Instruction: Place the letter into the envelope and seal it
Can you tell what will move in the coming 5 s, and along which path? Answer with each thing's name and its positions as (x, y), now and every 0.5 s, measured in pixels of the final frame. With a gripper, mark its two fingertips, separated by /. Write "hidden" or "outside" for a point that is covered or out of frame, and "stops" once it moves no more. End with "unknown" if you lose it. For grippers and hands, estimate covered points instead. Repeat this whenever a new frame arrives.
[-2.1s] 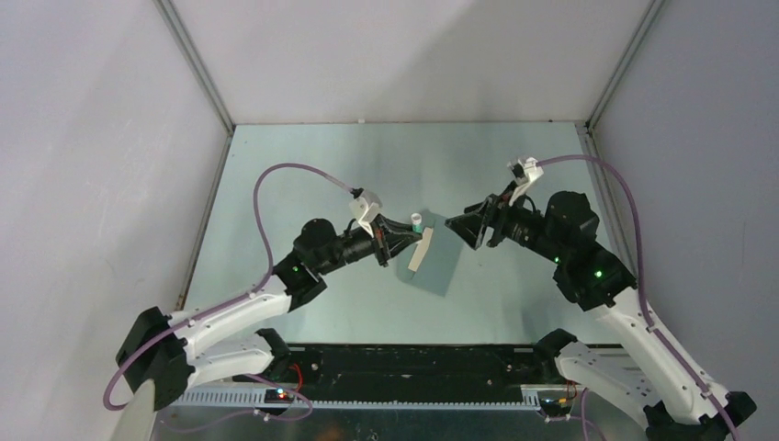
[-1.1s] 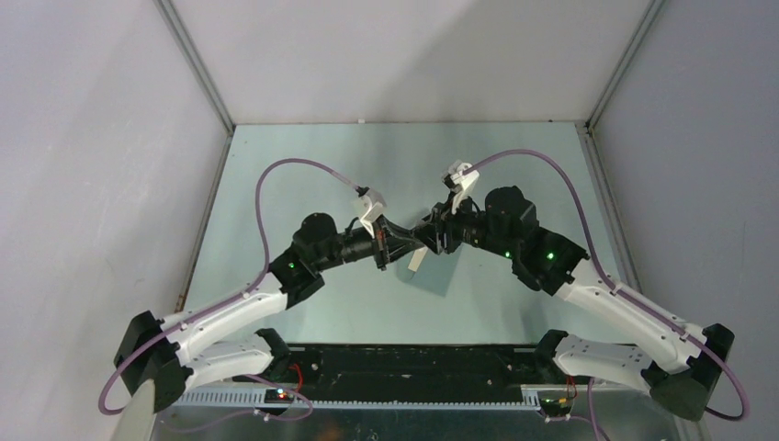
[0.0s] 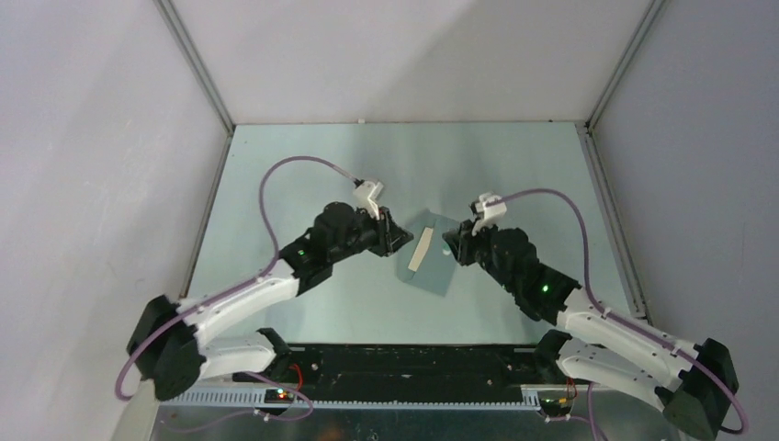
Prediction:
green and white glue stick: (450, 249) (447, 245) (443, 235) (439, 230) (439, 235) hidden hidden hidden hidden hidden hidden
robot's left gripper: (407, 234)/(412, 235) (409, 257)/(410, 257) (408, 261)/(408, 261) (418, 270)/(418, 270) (419, 273)/(419, 273) (420, 271)/(420, 271) stops
robot's right gripper: (446, 233)/(450, 231) (442, 250)/(447, 248) (432, 233)/(437, 231) (437, 224)/(442, 222) (435, 232)/(440, 231) (432, 233)/(436, 231) (437, 224)/(442, 223) (432, 228)/(437, 227) (429, 238)/(434, 237) (435, 227)/(440, 226) (440, 220)/(445, 220)

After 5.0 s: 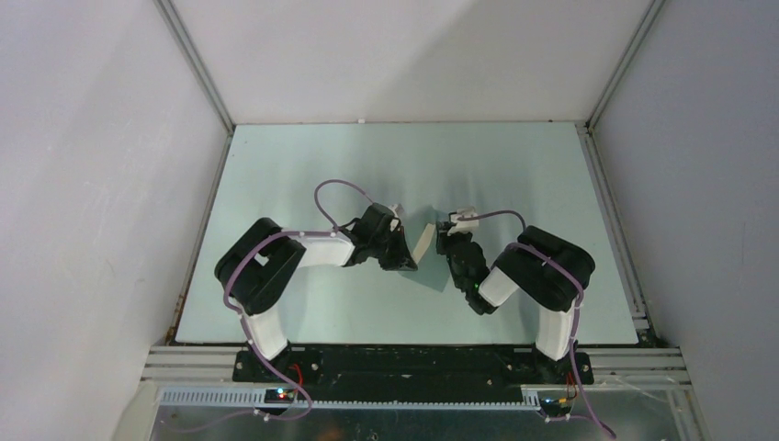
robot's right gripper: (440, 220)/(445, 220) (436, 235)/(441, 234) (437, 249)/(442, 248) (453, 217)/(459, 217) (450, 244)/(455, 244) (440, 239)/(445, 239) (437, 238)/(441, 238) (430, 245)/(435, 244) (430, 235)/(435, 233) stops

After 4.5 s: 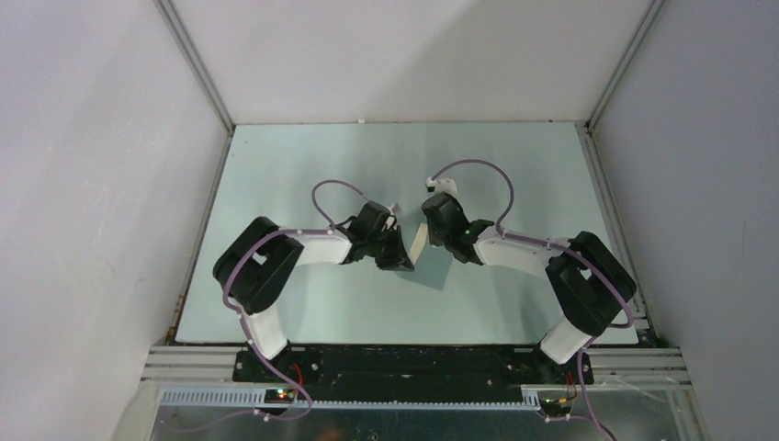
green and white glue stick: hidden hidden hidden hidden hidden hidden hidden (481, 238) (494, 232) (506, 236) (504, 240)
robot's left gripper: (412, 267)/(412, 267) (412, 267)/(412, 267) (412, 267)/(412, 267) (412, 267)/(412, 267) (406, 268)/(406, 268) (379, 213)/(379, 213) (394, 222)/(394, 222) (416, 233)/(416, 233) stops
robot's right gripper: (435, 229)/(439, 228) (436, 235)/(441, 234) (428, 247)/(432, 246) (437, 234)/(442, 233) (450, 218)/(455, 217) (473, 226)/(478, 227) (478, 235)/(482, 237) (483, 234)/(487, 237) (502, 226)/(504, 230) (513, 231)/(515, 235) (510, 234)/(512, 239)

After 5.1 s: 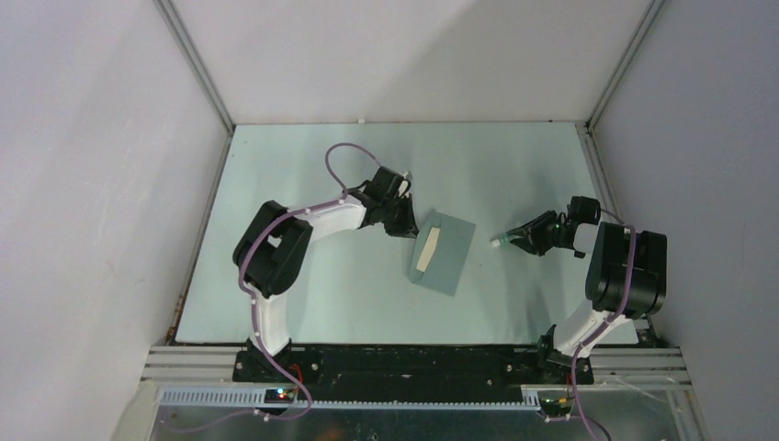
green and white glue stick: (503, 240) (492, 222) (482, 204) (472, 190) (472, 190) (480, 201) (488, 211) hidden hidden hidden hidden
robot's left gripper: (419, 236)/(419, 236) (419, 235)/(419, 235) (419, 236)/(419, 236) (418, 238)/(418, 238) (418, 238)/(418, 238) (418, 238)/(418, 238) (418, 238)/(419, 238) (420, 239)/(420, 239) (425, 243)/(426, 243) (432, 246)/(432, 246) (437, 246)/(437, 246)
robot's right gripper: (509, 232)/(512, 240) (505, 229)/(511, 241) (480, 186)/(491, 195) (449, 165)/(461, 173) (454, 176)/(466, 183) (454, 176)/(466, 183) (477, 177)/(481, 179) (465, 242)/(468, 243) stops

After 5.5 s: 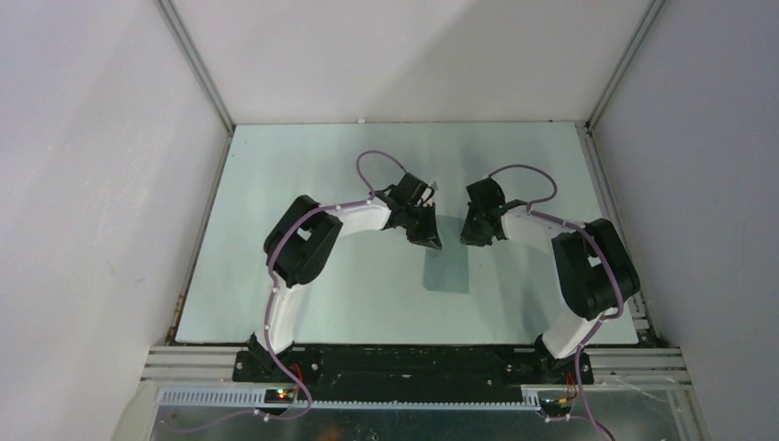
robot's left gripper: (441, 248)/(441, 248) (443, 248)/(443, 248) (440, 246)/(440, 246) (431, 234)/(431, 234) (434, 226)/(434, 226) (434, 249)/(434, 249) (440, 250)/(440, 250) (434, 257)/(434, 257) (444, 232)/(444, 232) stops
robot's right gripper: (462, 240)/(465, 241) (441, 250)/(444, 251) (442, 256)/(442, 256) (440, 254)/(440, 254) (442, 253)/(442, 253) (444, 251)/(444, 251) (445, 253)/(445, 253) (451, 253)/(451, 253) (451, 258)/(451, 258) (454, 260)/(454, 260) (452, 277)/(452, 277)

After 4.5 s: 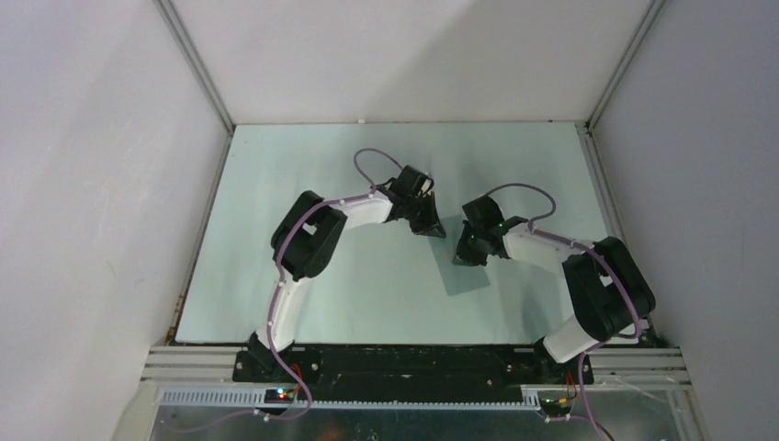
robot's left gripper: (444, 235)/(444, 235) (443, 234)/(443, 234) (439, 228)/(439, 228) (425, 213)/(425, 213) (435, 234)/(435, 234) (440, 234)/(440, 234) (441, 242)/(441, 242) stops
robot's right gripper: (454, 261)/(454, 261) (453, 278)/(453, 278) (467, 248)/(467, 248) (451, 250)/(451, 250) (446, 247)/(446, 247) (448, 245)/(448, 245) (446, 244)/(446, 244) (449, 254)/(449, 254) (447, 243)/(447, 243) (455, 253)/(455, 253) (453, 240)/(453, 240)

